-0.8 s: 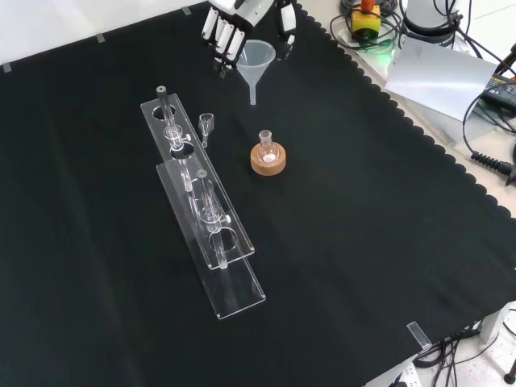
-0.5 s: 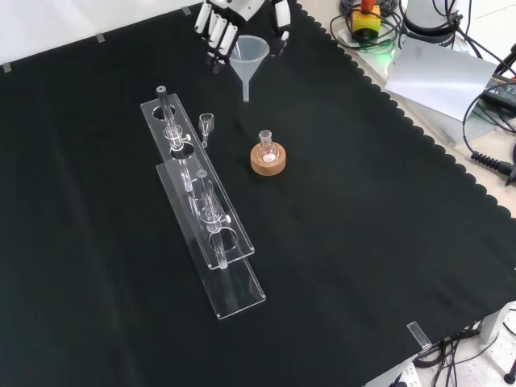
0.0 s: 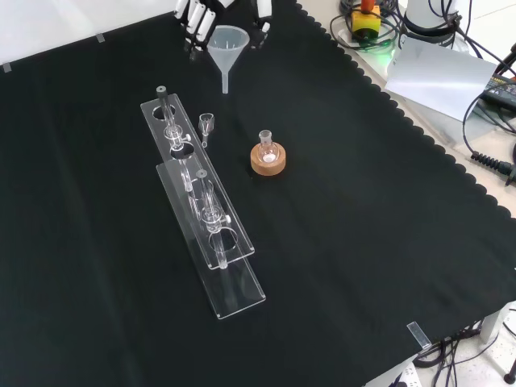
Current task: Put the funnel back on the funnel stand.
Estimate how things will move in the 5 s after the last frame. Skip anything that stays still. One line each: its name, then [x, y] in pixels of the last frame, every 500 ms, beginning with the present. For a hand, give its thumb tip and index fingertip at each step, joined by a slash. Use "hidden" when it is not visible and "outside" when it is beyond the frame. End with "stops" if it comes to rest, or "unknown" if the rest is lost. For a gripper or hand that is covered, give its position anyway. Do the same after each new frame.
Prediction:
translucent plastic funnel: [227, 51] [194, 50] [164, 61] [158, 73] [158, 79] [157, 85] [155, 91] [156, 97] [160, 100] stops
white five-fingered robot hand: [253, 46]/[193, 58] [222, 47]/[158, 55] [193, 59]/[128, 67] [186, 71]/[122, 82] [185, 78]/[123, 89] [183, 84]/[122, 96] [181, 90]/[120, 102] [188, 91]/[121, 104] [208, 83]/[133, 91] [233, 54]/[162, 56] [258, 25]/[191, 21]

